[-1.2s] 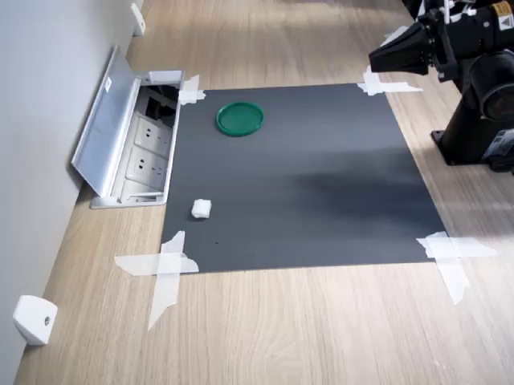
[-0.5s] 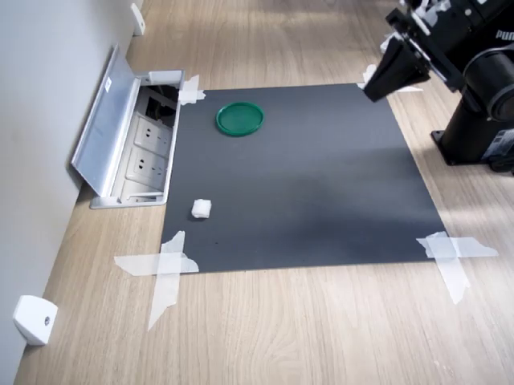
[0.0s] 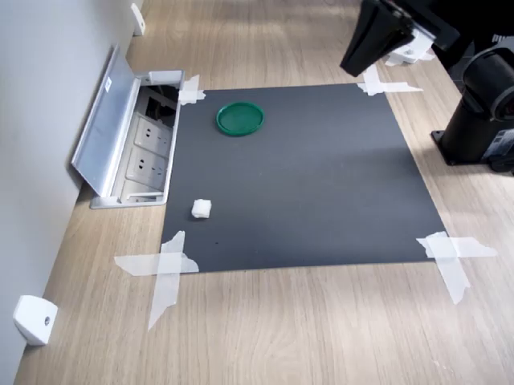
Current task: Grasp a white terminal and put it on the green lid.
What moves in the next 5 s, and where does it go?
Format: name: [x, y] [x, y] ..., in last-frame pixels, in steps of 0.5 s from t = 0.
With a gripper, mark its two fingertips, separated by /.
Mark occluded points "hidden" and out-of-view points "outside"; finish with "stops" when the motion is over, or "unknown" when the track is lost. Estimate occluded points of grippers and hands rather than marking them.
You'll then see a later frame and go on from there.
white terminal block: [202, 209] [202, 209] [202, 209] [202, 209] [202, 209] [202, 209] [202, 209] [201, 209] [201, 209] [202, 207] [213, 148]
black robot gripper: [342, 66]/[353, 75] [297, 74]/[322, 90] [248, 99]/[277, 118] [199, 124]/[232, 145] [182, 152]/[218, 169] [184, 181]/[224, 190] [187, 211]/[230, 212] [183, 213]/[222, 214] [181, 216]/[212, 218] [192, 213]/[212, 216] [203, 151]/[223, 155]

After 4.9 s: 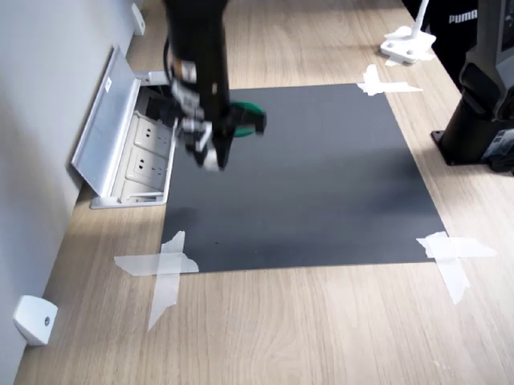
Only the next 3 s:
white terminal block: [211, 160] [221, 98] [228, 93] [235, 102] [241, 111] stops
black robot gripper: [201, 164]/[222, 168] [212, 100]/[229, 104] [221, 66]/[235, 71] [229, 40]/[240, 46] [237, 15]/[245, 20] [304, 16]/[311, 25] [369, 22]/[376, 34]

